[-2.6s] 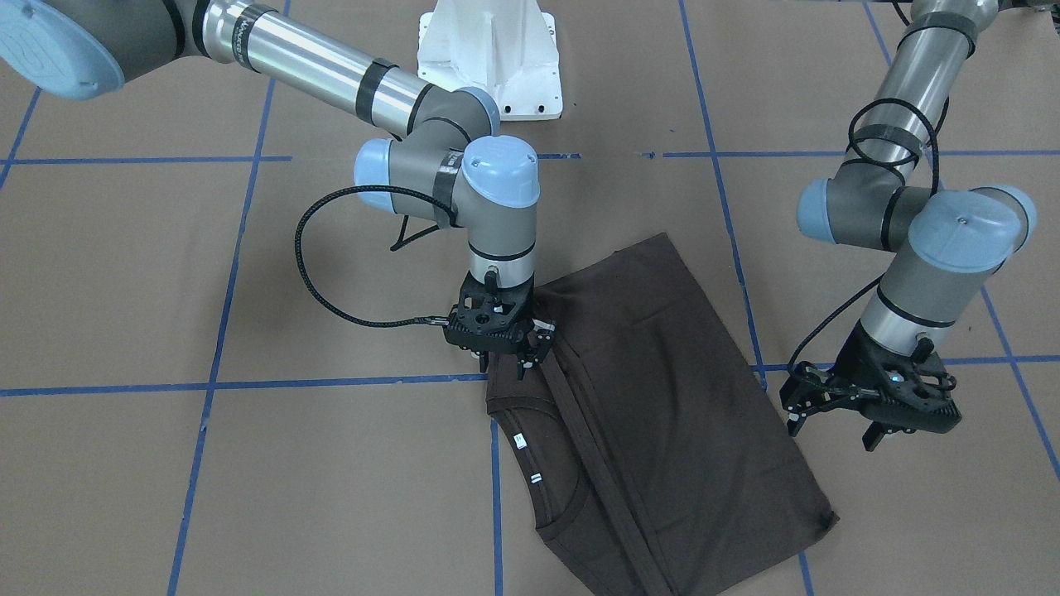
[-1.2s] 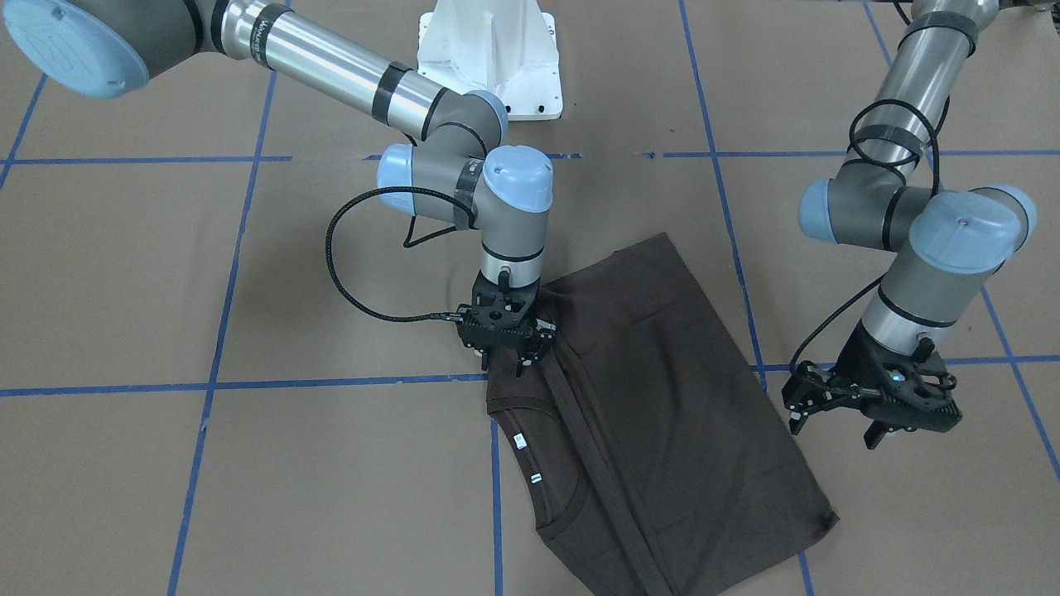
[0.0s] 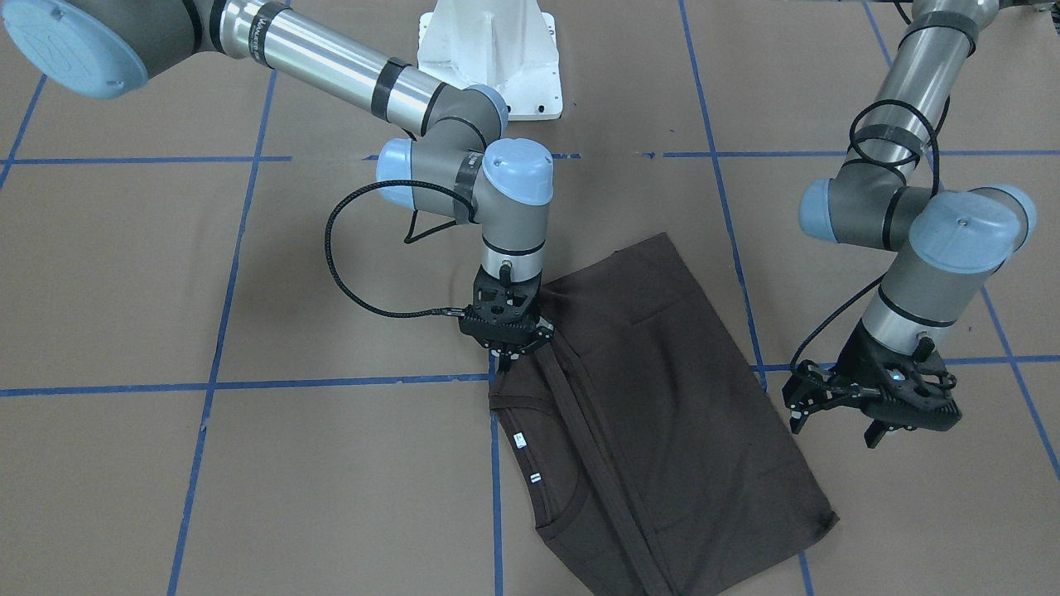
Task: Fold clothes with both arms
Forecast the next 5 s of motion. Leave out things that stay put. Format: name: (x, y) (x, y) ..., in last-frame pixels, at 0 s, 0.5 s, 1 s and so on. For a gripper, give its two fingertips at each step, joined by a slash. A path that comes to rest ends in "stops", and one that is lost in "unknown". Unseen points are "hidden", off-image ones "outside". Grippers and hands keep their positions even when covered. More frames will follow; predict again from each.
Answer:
dark brown T-shirt: (659, 430) (600, 393) (505, 334) (461, 306) stops
robot's right gripper: (506, 367)/(505, 367) (456, 321)/(455, 320) (379, 222)/(378, 222) (370, 199)/(359, 198) (418, 175)/(368, 180) (425, 157)/(378, 164) (410, 157)/(390, 161) (404, 158)/(401, 158) (402, 160)/(401, 160) (384, 159)/(383, 159) (387, 150)/(381, 150)

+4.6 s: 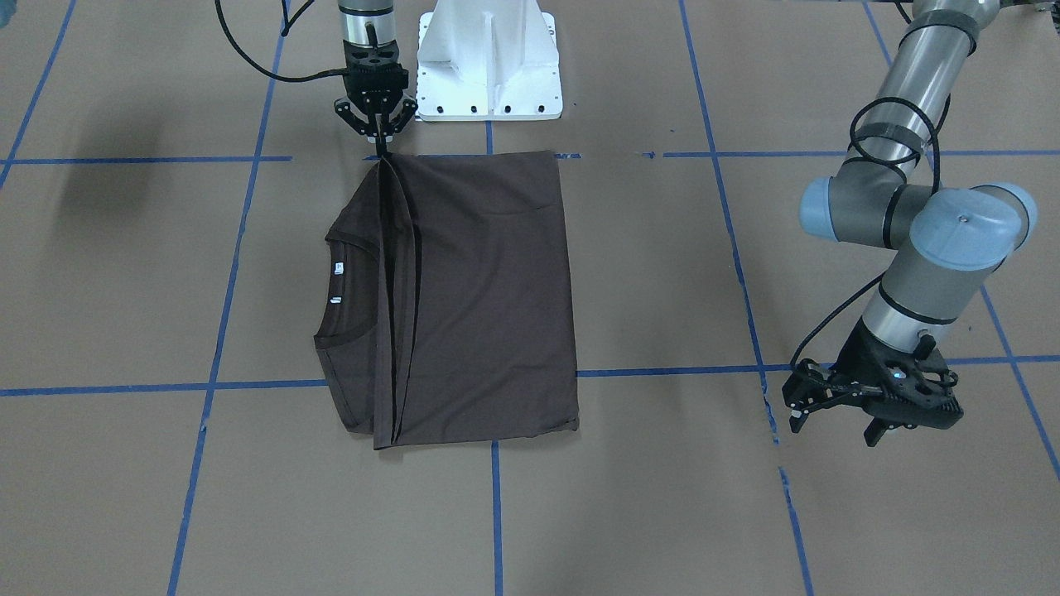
robot's left gripper: (864, 440)/(795, 427) (864, 440)/(796, 427) (863, 440)/(795, 427) (863, 440)/(794, 427) (863, 440)/(794, 427) (863, 440)/(794, 427) (863, 440)/(794, 427) (863, 433)/(794, 420) (805, 382)/(743, 370) (657, 270)/(606, 257) (575, 193)/(540, 191)
robot's right gripper: (383, 156)/(382, 156) (395, 147)/(375, 148) (411, 149)/(359, 155) (427, 183)/(374, 190) (417, 191)/(365, 197) (403, 194)/(351, 200) (374, 206)/(321, 211) (352, 204)/(297, 209) (388, 192)/(331, 200) (388, 185)/(336, 191) (389, 184)/(339, 188)

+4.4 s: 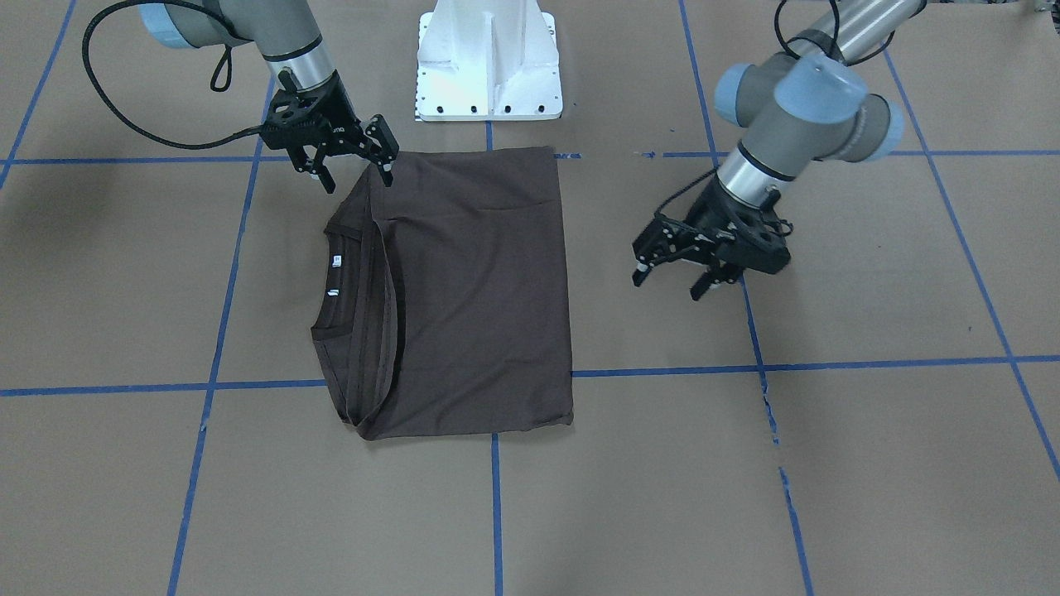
robot's left gripper: (693, 299)/(640, 286) (591, 206)/(548, 201) (553, 174)/(533, 174) (559, 168)/(540, 168) (559, 161)/(540, 161) (554, 156)/(537, 156) (546, 157)/(545, 157) stops
robot's right gripper: (389, 185)/(336, 192) (389, 184)/(339, 188) (389, 184)/(339, 188) (388, 185)/(338, 188) (387, 185)/(338, 188) (387, 185)/(337, 189) (387, 186)/(337, 190) (402, 178)/(356, 172) (404, 164)/(371, 154) (400, 173)/(367, 162) (396, 179)/(364, 168)

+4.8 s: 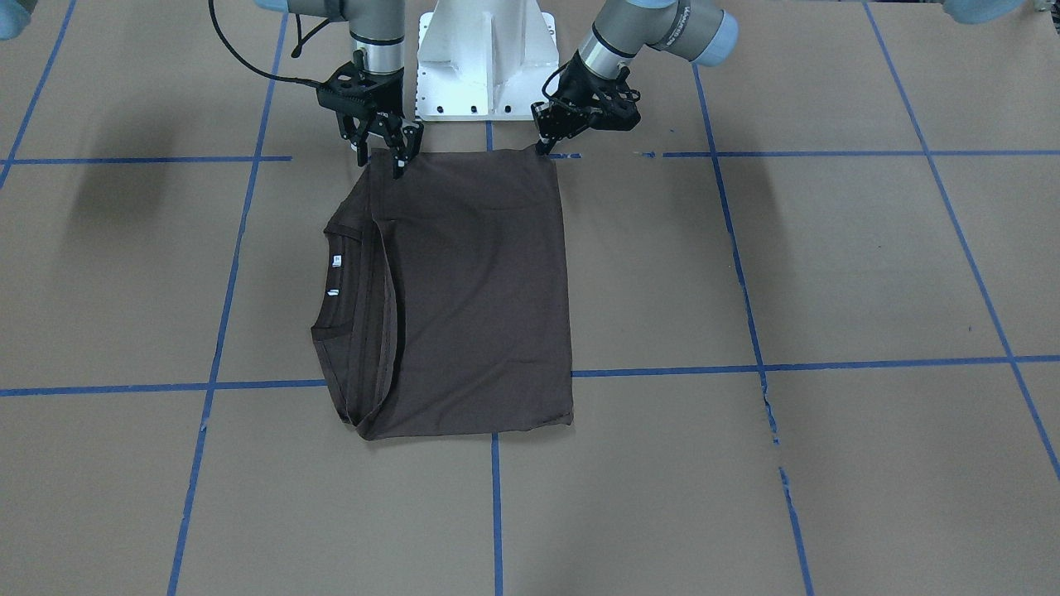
dark brown T-shirt: (452, 296) (452, 296) (452, 296) (452, 296) (452, 296) (452, 296) (452, 296) (452, 296) (453, 292) (465, 239) (476, 197)
robot's left gripper: (541, 154)/(541, 154) (540, 152)/(540, 152) (540, 152)/(540, 152) (541, 152)/(540, 152) (541, 152)/(540, 152) (541, 151)/(540, 151) (541, 151)/(540, 151) (541, 151)/(540, 151) (539, 149)/(539, 149) (536, 94)/(535, 94) (548, 29)/(547, 29)
robot's right gripper: (397, 178)/(365, 167) (397, 180)/(365, 169) (400, 178)/(369, 168) (398, 180)/(366, 170) (394, 181)/(363, 171) (392, 181)/(361, 171) (390, 181)/(361, 172) (386, 181)/(369, 175) (381, 176)/(380, 176) (382, 145)/(380, 145) (366, 103)/(364, 102)

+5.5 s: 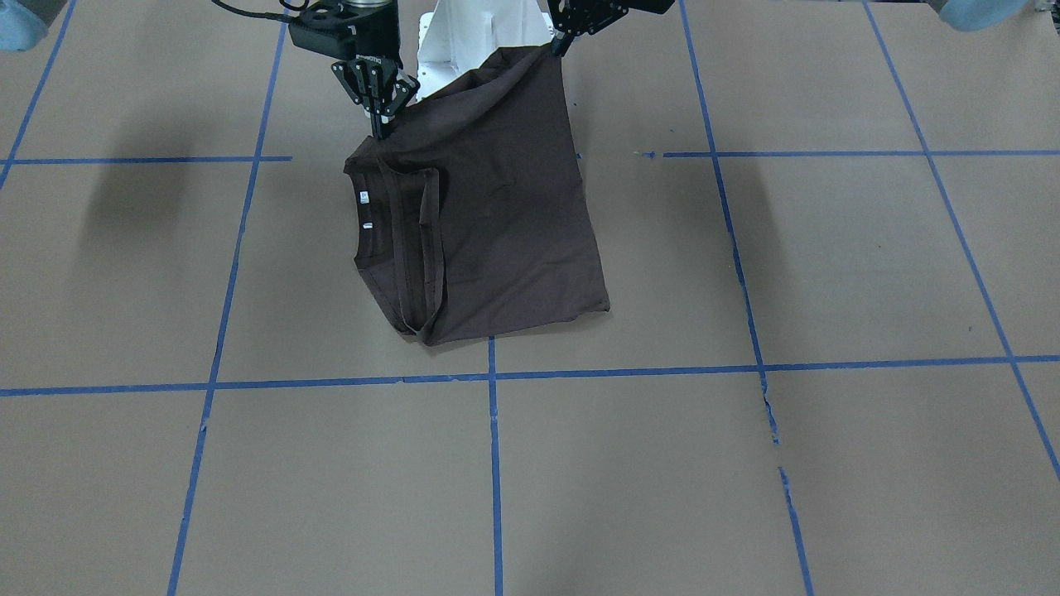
dark brown T-shirt: (482, 207) (481, 227) (480, 248) (479, 268) stops
robot's left gripper: (556, 56)/(555, 56) (572, 127)/(571, 127) (582, 190)/(581, 190) (592, 242)/(590, 243) (600, 248)/(580, 249) (603, 219)/(551, 215) (584, 212)/(534, 211) (580, 225)/(530, 226) (588, 244)/(536, 247) (607, 287)/(554, 294) (642, 319)/(585, 325)
robot's right gripper: (383, 138)/(381, 137) (392, 196)/(390, 196) (411, 264)/(409, 263) (410, 298)/(408, 298) (417, 303)/(398, 297) (438, 271)/(381, 263) (427, 259)/(365, 256) (423, 260)/(361, 257) (420, 261)/(358, 258) (419, 262)/(357, 258) (426, 255)/(364, 252)

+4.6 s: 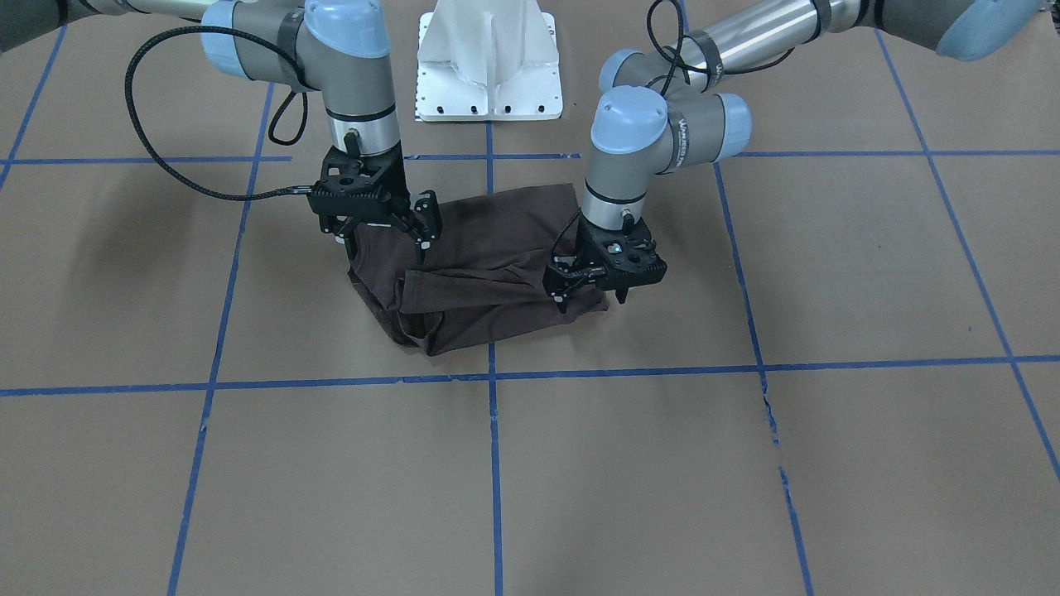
robot's left gripper: (618, 301)/(565, 310) (649, 315)/(591, 317) (674, 304)/(614, 299) stops
robot's right gripper: (419, 261)/(357, 258) (433, 250)/(372, 246) (443, 248)/(388, 245) (426, 266)/(393, 263) (423, 269)/(392, 267) (419, 274)/(388, 271) (422, 276)/(391, 274) (435, 264)/(405, 262) (430, 268)/(400, 266) (408, 301)/(377, 297) (386, 364)/(354, 359)

